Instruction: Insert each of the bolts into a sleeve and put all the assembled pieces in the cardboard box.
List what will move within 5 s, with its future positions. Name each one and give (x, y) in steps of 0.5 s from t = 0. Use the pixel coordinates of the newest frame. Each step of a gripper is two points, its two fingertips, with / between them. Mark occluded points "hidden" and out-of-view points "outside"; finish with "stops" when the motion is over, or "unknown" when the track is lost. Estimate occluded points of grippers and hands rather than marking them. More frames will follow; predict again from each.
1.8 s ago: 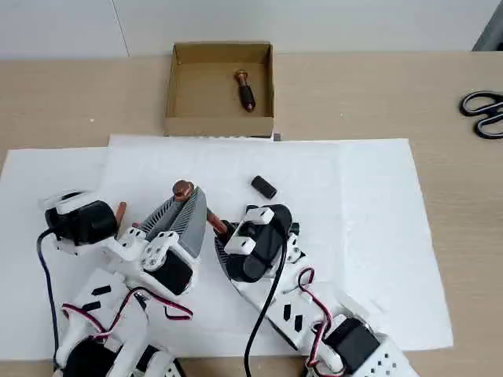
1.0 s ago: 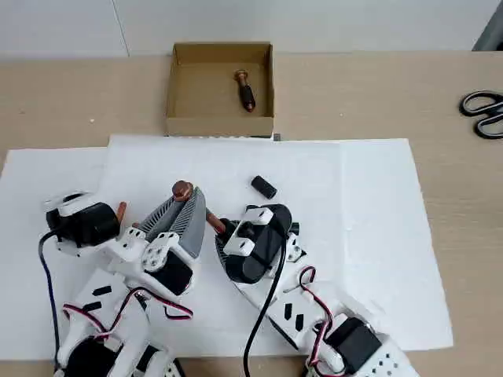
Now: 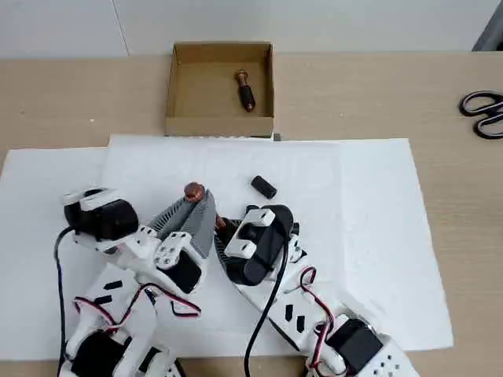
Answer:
copper bolt: (210, 211) (222, 235) (226, 232) (229, 236) (269, 196) hidden hidden hidden (194, 116) hidden hidden
left gripper: (191, 196)/(209, 192) (207, 221)/(224, 221) (208, 224)/(226, 244) (187, 213)/(223, 223) (160, 212)/(168, 212) (161, 214)/(172, 214) stops
right gripper: (218, 236)/(235, 224) (219, 241)/(236, 227) (219, 240)/(235, 225) (222, 241)/(237, 227) (261, 206)/(277, 194) (255, 93)/(271, 86) (239, 83)/(257, 77) (238, 83)/(259, 77) (245, 90)/(273, 81) (248, 109)/(279, 100) (251, 162)/(278, 154)

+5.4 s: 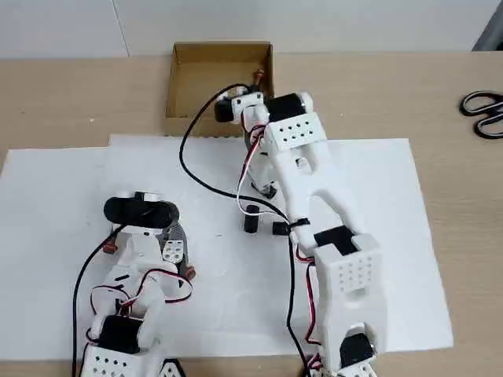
black sleeve: (264, 187) (263, 188) (263, 190) (264, 184) (279, 186) (329, 222) hidden hidden hidden hidden hidden
left gripper: (163, 217)/(174, 217) (163, 217)/(174, 217) (163, 217)/(174, 217) (163, 217)/(174, 217) (150, 196)/(161, 195) (151, 180)/(163, 180) (154, 192)/(163, 195) (156, 210)/(161, 217) (158, 227)/(159, 239) (161, 218)/(160, 242) (159, 207)/(158, 240)
right gripper: (254, 183)/(279, 170) (253, 190)/(274, 175) (253, 196)/(269, 181) (256, 191)/(271, 176) (271, 191)/(285, 177) (320, 222)/(336, 211) (339, 235)/(355, 228) (349, 242)/(365, 238) (358, 248)/(375, 248) stops

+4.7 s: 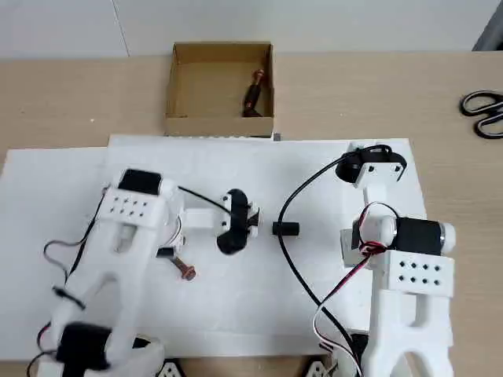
copper bolt: hidden (159, 234) (159, 234) (159, 234) (159, 234) (159, 235) (158, 238) (159, 225) (161, 209) (159, 170) (144, 152)
copper bolt: (175, 260) (175, 260) (175, 260) (175, 260) (175, 260) (173, 262) (160, 270) stops
left gripper: (162, 212)/(161, 241) (156, 203)/(156, 239) (154, 207)/(153, 241) (155, 210)/(154, 243) (158, 215)/(157, 248) (160, 218)/(159, 246) (163, 231)/(162, 247) (165, 221)/(164, 233) (167, 204)/(166, 216) (160, 157)/(168, 165) (140, 138)/(155, 140)
right gripper: (360, 250)/(376, 250) (360, 250)/(376, 250) (360, 250)/(376, 250) (360, 250)/(376, 250) (360, 250)/(376, 250) (360, 250)/(376, 250) (360, 250)/(376, 250) (360, 250)/(376, 250) (360, 250)/(376, 250) (359, 246)/(376, 246) (336, 242)/(356, 240)

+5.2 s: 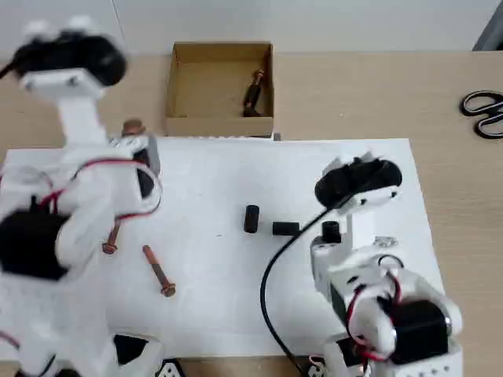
black sleeve: (332, 234) (288, 251) (279, 262) (247, 258) (242, 260) (239, 261) (239, 260) (238, 260) (238, 259) hidden hidden
copper bolt: (135, 151) (146, 191) (170, 214) (196, 223) (209, 225) (221, 230) (229, 242) (237, 254) (244, 262) (256, 256) (270, 242)
left gripper: (129, 138)/(145, 137) (130, 175)/(145, 168) (150, 200)/(166, 194) (178, 209)/(195, 203) (191, 207)/(208, 202) (202, 213)/(218, 210) (211, 227)/(226, 231) (219, 242)/(234, 251) (218, 246)/(239, 265) (200, 235)/(223, 253) (172, 221)/(182, 222)
right gripper: (320, 240)/(342, 237) (277, 258)/(298, 248) (269, 267)/(288, 255) (238, 265)/(256, 252) (233, 267)/(251, 254) (230, 268)/(248, 255) (230, 267)/(248, 255) (230, 267)/(248, 254) (232, 267)/(250, 254) (244, 259)/(262, 246) (261, 223)/(279, 212)

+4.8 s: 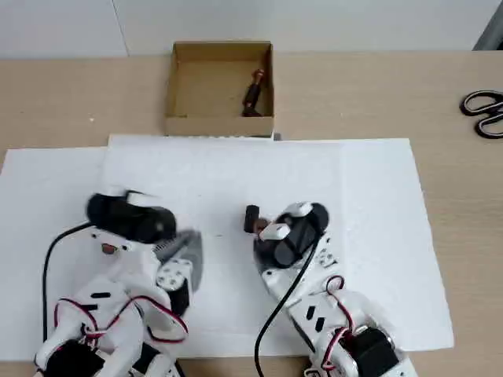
copper bolt: (270, 242) hidden hidden hidden hidden (179, 99) stops
left gripper: (189, 232)/(199, 233) (146, 204)/(157, 204) (152, 212)/(163, 212) (154, 217)/(166, 217) stops
right gripper: (257, 246)/(275, 234) (268, 188)/(285, 179) (250, 117)/(268, 110) (244, 91)/(265, 86) (245, 95)/(273, 91) (241, 105)/(275, 101) (226, 145)/(259, 135) (236, 192)/(265, 179) (230, 215)/(260, 204) (232, 220)/(256, 212) (227, 222)/(255, 215)

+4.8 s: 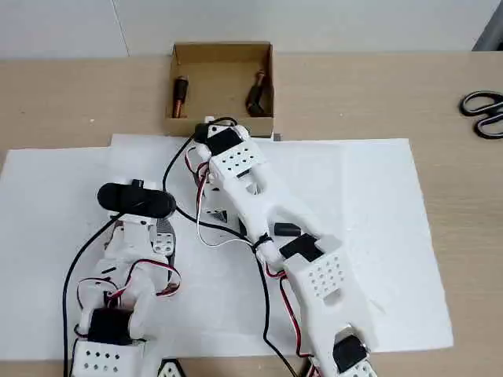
black sleeve: (245, 222) (245, 223) (246, 223) (248, 222) (248, 218) (249, 203) (249, 193) hidden hidden hidden hidden
left gripper: (154, 218)/(166, 218) (154, 218)/(166, 218) (154, 218)/(166, 218) (154, 218)/(166, 218) (153, 215)/(164, 215) (145, 202)/(157, 202) (125, 184)/(137, 184) (103, 189)/(118, 189) (98, 211)/(120, 211) (99, 211)/(125, 212) (99, 212)/(129, 214)
right gripper: (225, 221)/(255, 214) (230, 224)/(255, 216) (235, 227)/(255, 218) (237, 229)/(255, 220) (237, 224)/(256, 216) (239, 207)/(258, 199) (277, 193)/(295, 190) (356, 208)/(373, 214) (384, 244)/(400, 252) (384, 254)/(400, 263) (384, 264)/(400, 273)

